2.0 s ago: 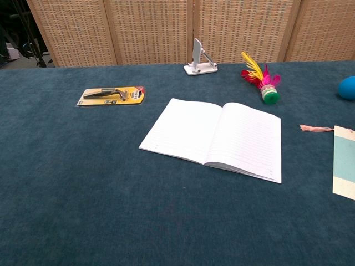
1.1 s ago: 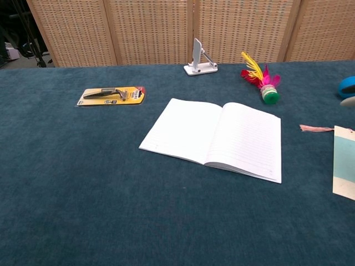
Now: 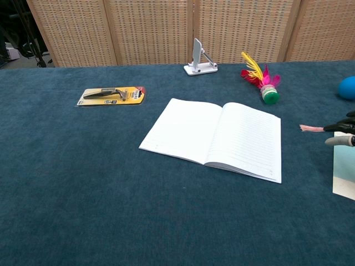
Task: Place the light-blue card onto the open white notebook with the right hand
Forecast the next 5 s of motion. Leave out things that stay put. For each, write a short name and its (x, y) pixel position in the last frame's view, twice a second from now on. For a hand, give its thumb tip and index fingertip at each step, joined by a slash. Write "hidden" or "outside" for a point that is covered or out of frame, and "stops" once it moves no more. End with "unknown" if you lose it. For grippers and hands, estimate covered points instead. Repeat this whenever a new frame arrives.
light-blue card with pink tassel: (352, 163) (352, 163) (352, 163) (352, 163) (352, 163) (352, 163) (352, 163) (351, 162) (349, 158) (348, 132) (304, 88)
right robot hand: (354, 162)/(325, 142) (354, 162)/(325, 142) (354, 166)/(318, 146) (354, 175)/(314, 156) (354, 177)/(320, 161) (354, 178)/(320, 163) (354, 179)/(320, 164) (354, 180)/(322, 165) (354, 178)/(325, 165) (354, 154)/(323, 140) (319, 114)/(279, 95)

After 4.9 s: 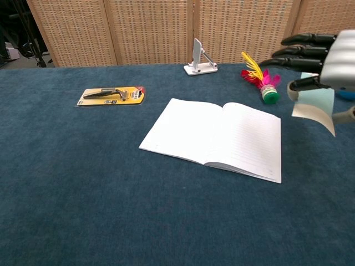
light-blue card with pink tassel: (318, 91) (247, 72) (193, 105) (200, 121) (195, 125) (190, 128) (190, 128) (190, 128) (190, 128) (191, 128) (198, 129)
right robot hand: (333, 119)/(293, 99) (260, 94)/(221, 81) (206, 120)/(169, 112) (214, 134)/(176, 128) (209, 139)/(170, 131) (210, 133)/(160, 129) (187, 113)/(160, 114) (200, 113)/(179, 120) (200, 118)/(174, 119) (207, 124)/(180, 126) (217, 131)/(189, 131)

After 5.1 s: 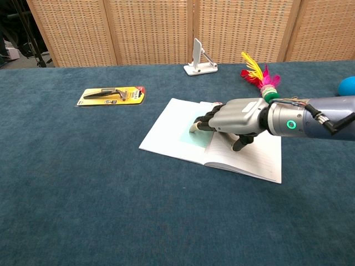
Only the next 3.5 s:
robot's right hand: (207, 125) (208, 130) (213, 130) (212, 127) (210, 129) (209, 128) (205, 123) (200, 112)

